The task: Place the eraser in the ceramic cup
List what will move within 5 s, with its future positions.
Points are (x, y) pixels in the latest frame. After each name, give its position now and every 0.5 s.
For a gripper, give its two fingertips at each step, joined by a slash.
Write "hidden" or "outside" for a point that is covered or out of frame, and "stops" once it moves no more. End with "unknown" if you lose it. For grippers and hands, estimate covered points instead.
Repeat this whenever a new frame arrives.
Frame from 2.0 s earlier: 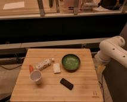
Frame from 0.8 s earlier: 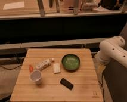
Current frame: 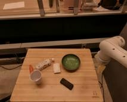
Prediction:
robot's right gripper: (98, 74)/(94, 59) (98, 74)/(94, 59) (98, 74)/(94, 59) (98, 74)/(94, 59) (98, 74)/(94, 59) (98, 74)/(94, 59) (98, 74)/(94, 59) (98, 74)/(94, 59) (95, 75)/(90, 60) (90, 77)/(85, 62) (83, 79)/(78, 65)

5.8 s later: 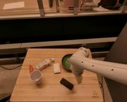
robot's right gripper: (78, 84)/(70, 71) (76, 87)/(67, 75) (75, 89)/(66, 77) (73, 91)/(64, 79) (73, 91)/(64, 79) (73, 91)/(63, 80) (72, 90)/(64, 81) (69, 88)/(66, 83) (69, 87)/(67, 84) stops

